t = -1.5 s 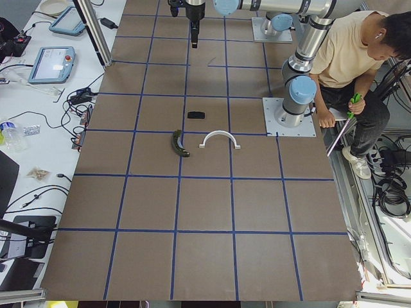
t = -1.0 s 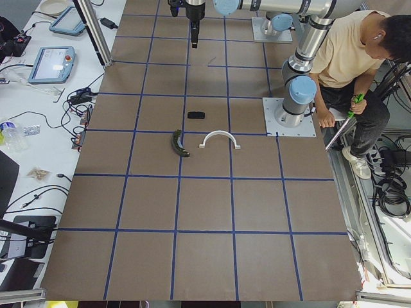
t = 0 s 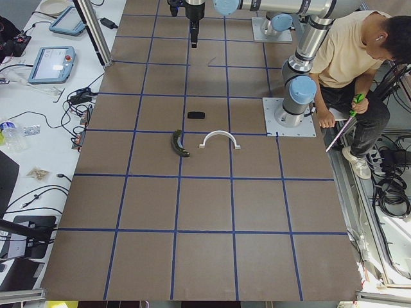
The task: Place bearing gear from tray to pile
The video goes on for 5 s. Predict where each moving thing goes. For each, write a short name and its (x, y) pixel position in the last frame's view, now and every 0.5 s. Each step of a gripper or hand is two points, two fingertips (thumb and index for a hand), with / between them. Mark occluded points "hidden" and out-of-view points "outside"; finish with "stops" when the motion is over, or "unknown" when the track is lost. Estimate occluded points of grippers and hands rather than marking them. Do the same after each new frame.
hand on the right: (354, 101)/(353, 108) (358, 100)/(356, 106) (362, 98)/(360, 104) (363, 94)/(362, 100) (364, 89)/(362, 95) (365, 84)/(363, 90) (367, 82)/(365, 89) (369, 82)/(367, 88) (370, 82)/(369, 87) (367, 86)/(366, 91) (364, 89)/(363, 94)

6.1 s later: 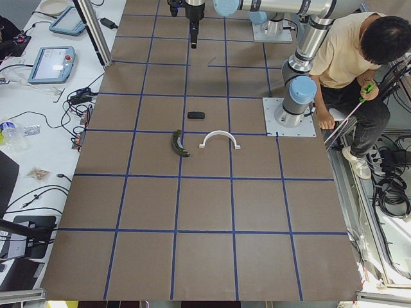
small black bearing gear: hidden hidden hidden hidden hidden hidden (196, 49) (197, 66) hidden hidden hidden
hand on the left: (334, 123)/(331, 128) (334, 123)/(332, 128) (334, 123)/(332, 128) (334, 123)/(332, 128) (334, 123)/(332, 128) (334, 123)/(332, 128) (334, 123)/(332, 128) (334, 123)/(332, 128) (339, 114)/(336, 120) (347, 101)/(344, 107) (355, 88)/(352, 94)
robot's left gripper: (194, 49)/(195, 36) (194, 49)/(195, 36) (194, 49)/(195, 36) (192, 48)/(193, 35) (191, 49)/(191, 36) (189, 45)/(190, 31) (192, 45)/(192, 32) (193, 46)/(194, 33) (191, 47)/(194, 34) (195, 64)/(196, 52) (197, 85)/(197, 73)
robot's right gripper: outside outside outside outside (185, 15)/(183, 14) (191, 36)/(190, 34) (197, 52)/(196, 50) (199, 68)/(197, 65) (200, 69)/(196, 62) (191, 49)/(186, 41) (188, 27)/(183, 20)

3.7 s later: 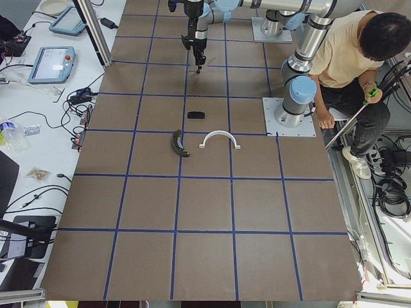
small black bearing gear: (198, 72) hidden hidden hidden hidden (198, 72) (198, 72) (198, 72) (196, 72) (190, 77) (188, 90)
hand on the left: (334, 123)/(331, 128) (342, 109)/(339, 115) (350, 96)/(347, 102) (358, 83)/(356, 89) (365, 71)/(367, 76) (371, 60)/(377, 64) stops
robot's left gripper: (192, 46)/(194, 33) (191, 50)/(194, 37) (197, 73)/(197, 61) (197, 88)/(198, 76) (195, 80)/(197, 69) (195, 75)/(196, 65) (196, 78)/(198, 68) (197, 78)/(198, 70) (197, 76)/(197, 73) (190, 76)/(191, 73) (188, 93)/(189, 89)
robot's right gripper: (199, 69)/(198, 67) (197, 63)/(192, 55) (189, 40)/(184, 33) (188, 20)/(183, 13) (194, 1)/outside outside outside outside outside outside outside

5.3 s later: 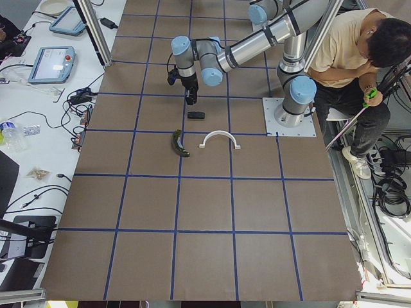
small black bearing gear: (191, 103) (197, 114) (204, 124) stops
small black bearing gear: hidden hidden hidden hidden hidden hidden hidden (196, 48) (197, 54) (198, 64) (200, 73)
hand on the left: (372, 62)/(378, 66) (372, 63)/(378, 66) (370, 66)/(375, 70) (347, 99)/(347, 104) (328, 126)/(324, 132) (327, 126)/(324, 132) (325, 126)/(323, 132) (325, 126)/(323, 132) (333, 117)/(331, 124) (347, 104)/(345, 111) (361, 91)/(359, 99)
hand on the right: (366, 95)/(365, 101) (366, 95)/(366, 101) (367, 95)/(366, 101) (368, 95)/(368, 101) (369, 94)/(368, 101) (367, 93)/(366, 99) (364, 91)/(363, 97) (358, 86)/(356, 92) (357, 85)/(355, 91) (360, 86)/(358, 93) (363, 87)/(360, 94)
robot's left gripper: (194, 106)/(196, 103) (200, 125)/(202, 121) (201, 127)/(203, 120) (197, 124)/(201, 112) (192, 85)/(194, 72) (199, 54)/(199, 41) (193, 49)/(194, 36) stops
robot's right gripper: outside outside outside outside outside (189, 2)/(188, 0) (191, 21)/(190, 19) (194, 42)/(194, 40) (200, 62)/(199, 60) (201, 73)/(200, 71) (193, 63)/(191, 56)

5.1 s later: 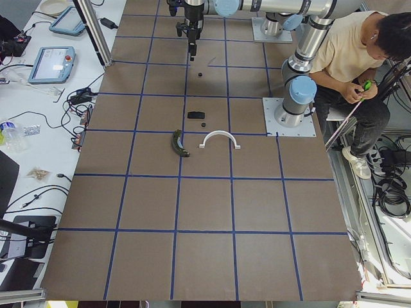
small black bearing gear: (200, 74) (200, 74) hidden hidden hidden hidden (198, 76) (194, 80) (191, 96) (190, 118) (191, 125)
robot's left gripper: (192, 50)/(194, 37) (195, 64)/(196, 52) (202, 86)/(203, 74) (201, 86)/(202, 75) (200, 82)/(201, 72) (199, 82)/(199, 73) (197, 79)/(197, 76) (192, 80)/(193, 77) (187, 100)/(188, 96) (189, 126)/(190, 122) (189, 128)/(190, 122)
robot's right gripper: (192, 61)/(190, 53) (188, 34)/(188, 27) (196, 12)/(197, 4) outside outside stops

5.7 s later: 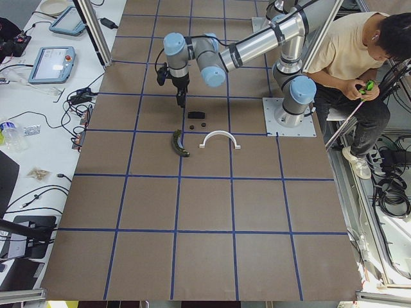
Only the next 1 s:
robot's left gripper: (183, 106)/(185, 92) (187, 59)/(187, 46) (190, 48)/(191, 36)

